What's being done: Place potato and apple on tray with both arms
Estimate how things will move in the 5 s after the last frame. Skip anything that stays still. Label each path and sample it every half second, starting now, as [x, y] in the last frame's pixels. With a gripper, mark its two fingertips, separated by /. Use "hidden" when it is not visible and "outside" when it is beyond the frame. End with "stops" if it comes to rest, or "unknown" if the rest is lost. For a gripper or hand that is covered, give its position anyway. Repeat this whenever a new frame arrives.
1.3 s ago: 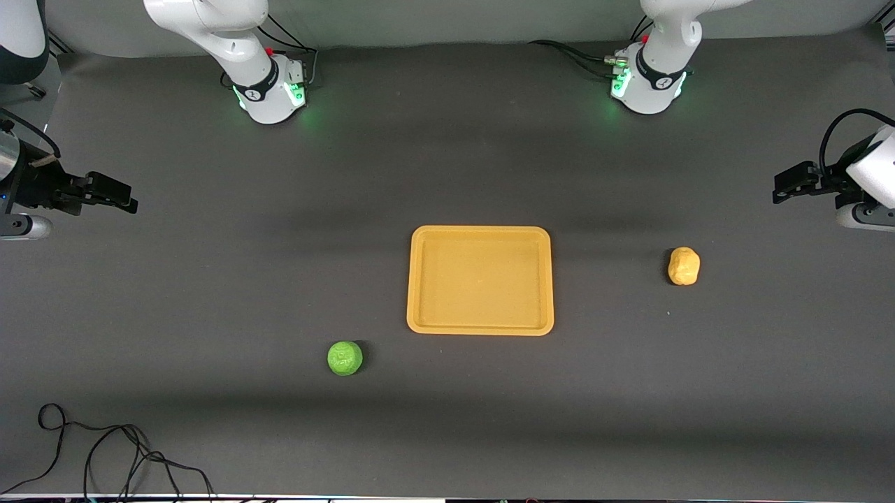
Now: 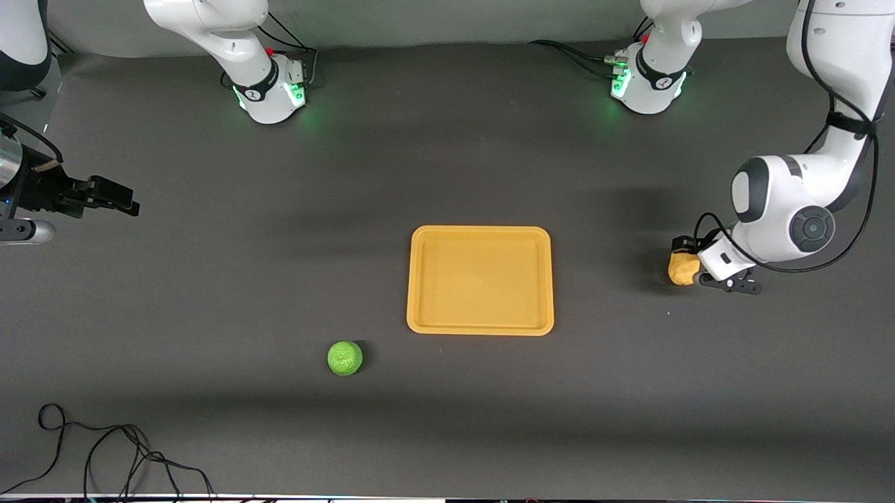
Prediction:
yellow potato: [684, 265] [683, 269] [627, 274] [547, 260] [526, 264] [527, 268] stops
green apple: [344, 358] [344, 358] [344, 358] [344, 358] [344, 358] [345, 359] [347, 360] [320, 335] [376, 276] [444, 248] [461, 270]
robot's left gripper: [677, 250]/[706, 254] [672, 260]/[697, 264] [624, 269]/[647, 268] [532, 245]/[555, 242] [516, 258]/[538, 254] [515, 266]/[545, 261] [530, 278]/[568, 269] [629, 246]/[679, 240] [711, 221]/[766, 224] [728, 191]/[783, 197] [762, 180]/[819, 190]
robot's right gripper: [84, 213]/[135, 211] [86, 215]/[137, 213] [168, 244]/[219, 240] [252, 297]/[302, 294] [296, 344]/[339, 342] [315, 359]/[354, 357] [330, 360]/[358, 358] [305, 349]/[336, 347] [357, 269]/[393, 268] [448, 253]/[480, 255] [457, 287]/[484, 290]

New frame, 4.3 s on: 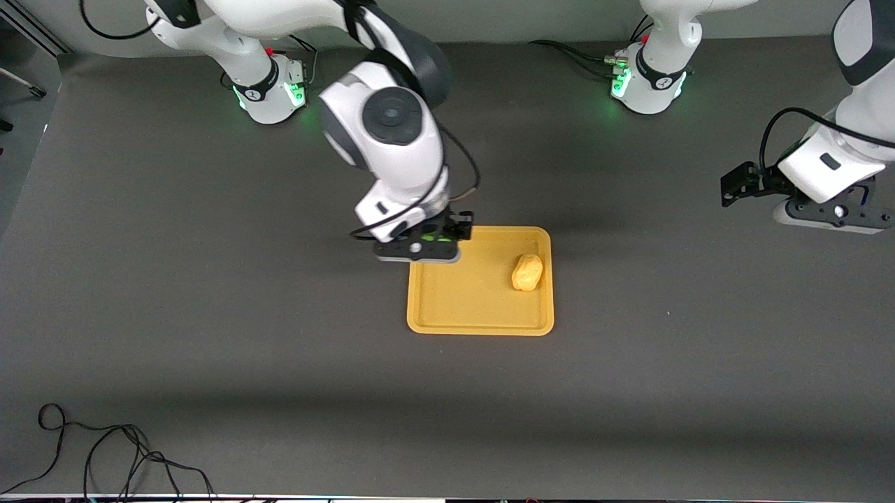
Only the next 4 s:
green apple: [436, 238] [453, 259] [469, 281] [475, 292] stops
robot's left gripper: [726, 202]/[782, 208] [744, 182]/[800, 191] [772, 182]/[828, 192] [773, 196]/[829, 207] [781, 211]/[840, 221] [779, 212]/[837, 221] [776, 211]/[834, 219] [772, 211]/[828, 219] [768, 211]/[825, 216]
robot's right gripper: [420, 242]/[454, 244] [456, 276]/[485, 279] [457, 289]/[484, 292] [453, 285]/[491, 290] [422, 247]/[469, 255] [269, 236]/[324, 239] [119, 226]/[172, 226] [70, 229]/[121, 231] [70, 230]/[122, 231]

